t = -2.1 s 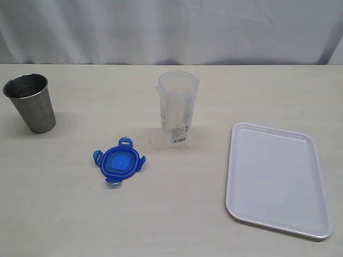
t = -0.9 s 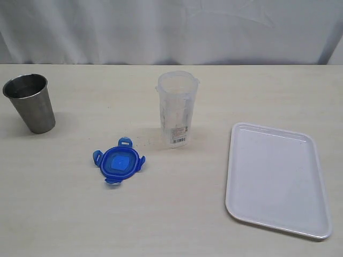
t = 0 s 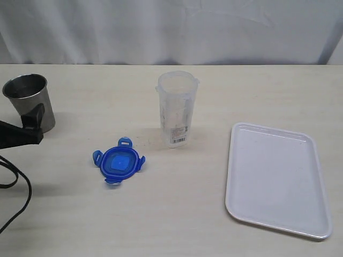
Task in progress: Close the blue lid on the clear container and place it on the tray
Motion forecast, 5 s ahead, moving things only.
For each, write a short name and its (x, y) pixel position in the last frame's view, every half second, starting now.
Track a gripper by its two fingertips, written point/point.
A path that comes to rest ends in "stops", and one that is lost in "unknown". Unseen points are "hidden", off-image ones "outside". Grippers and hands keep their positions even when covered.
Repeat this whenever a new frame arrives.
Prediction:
stainless steel cup: (31, 103) (31, 103) (31, 103) (31, 103) (31, 103) (31, 103) (31, 103) (34, 102) (62, 89) (101, 71) (128, 55)
robot's left gripper: outside/(42, 108) outside/(46, 105) (10, 109)/(57, 113) (12, 103)/(57, 106) (11, 100)/(57, 101) (13, 96)/(58, 99) (14, 97)/(55, 98) (19, 97)/(55, 98) (54, 83)/(85, 90) (93, 60)/(120, 71) (123, 40)/(150, 56)

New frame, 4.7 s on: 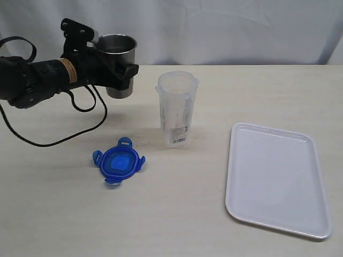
stainless steel cup: (117, 65) (135, 48) (146, 50) (149, 50) (153, 51) stops
robot's left gripper: (110, 55)/(137, 69) (128, 38)/(155, 55) (139, 37)/(163, 60) (143, 36)/(164, 64) (149, 35)/(167, 67) (150, 34)/(165, 68) (151, 33)/(164, 69) stops

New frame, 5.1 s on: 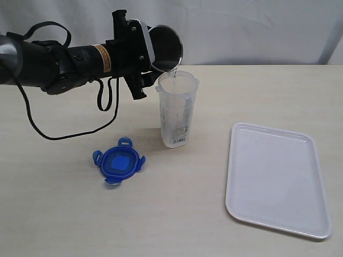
stainless steel cup: (154, 51) (148, 52) (103, 42) (71, 65) (73, 72) (74, 76) stops
robot's left gripper: (153, 32)/(162, 70) (140, 41)/(159, 71) (92, 34)/(122, 45) (59, 59)/(89, 63) (59, 67)/(87, 73) (63, 70)/(91, 76) (64, 66)/(92, 73) (65, 69)/(92, 76) (63, 69)/(95, 77) (61, 76)/(94, 84) (61, 79)/(94, 89)

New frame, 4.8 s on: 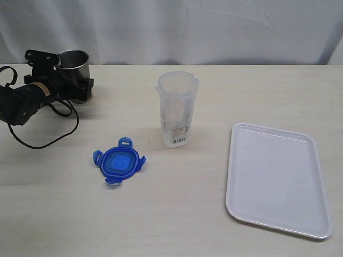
robot's left gripper: (58, 76)/(91, 83) (65, 80)/(96, 90) (61, 75)/(93, 84) (45, 86)/(78, 94) (39, 83)/(75, 92) (36, 80)/(63, 83) (41, 108)/(55, 109) (67, 134)/(81, 136) (84, 154)/(107, 158) (87, 156)/(107, 159) (92, 159)/(107, 161)

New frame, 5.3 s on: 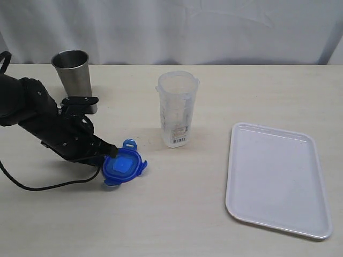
blue lid with tabs: (122, 163) (117, 149) (113, 135) (107, 112) (108, 66) (125, 22) (145, 23) (165, 35) (180, 45) (173, 47) (172, 43)
robot's left gripper: (97, 161)/(103, 162) (97, 160)/(100, 161) (96, 138)/(99, 139) (88, 104)/(91, 105) (87, 62)/(90, 63) (96, 12)/(99, 14) outside (140, 6)/(142, 9) (170, 29)/(171, 33) (158, 29)/(159, 32) (154, 27)/(155, 31)

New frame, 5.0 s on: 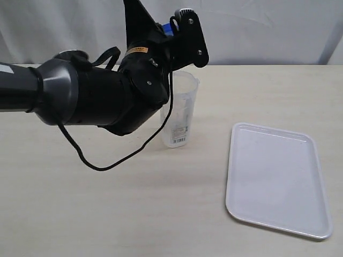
blue lid with tabs: (172, 43) (173, 59) (175, 59) (178, 59) (179, 59) (177, 60) (182, 62) (183, 65) (183, 69) stops
robot's left gripper: (154, 27)/(155, 31) (156, 46)/(157, 50) (154, 42)/(155, 46) (168, 46)/(169, 50) (165, 45)/(166, 48) (163, 48)/(164, 52) (173, 51)/(174, 55) (171, 57)/(172, 60) (173, 65)/(174, 69) (177, 76)/(178, 79) (179, 83)/(180, 86)

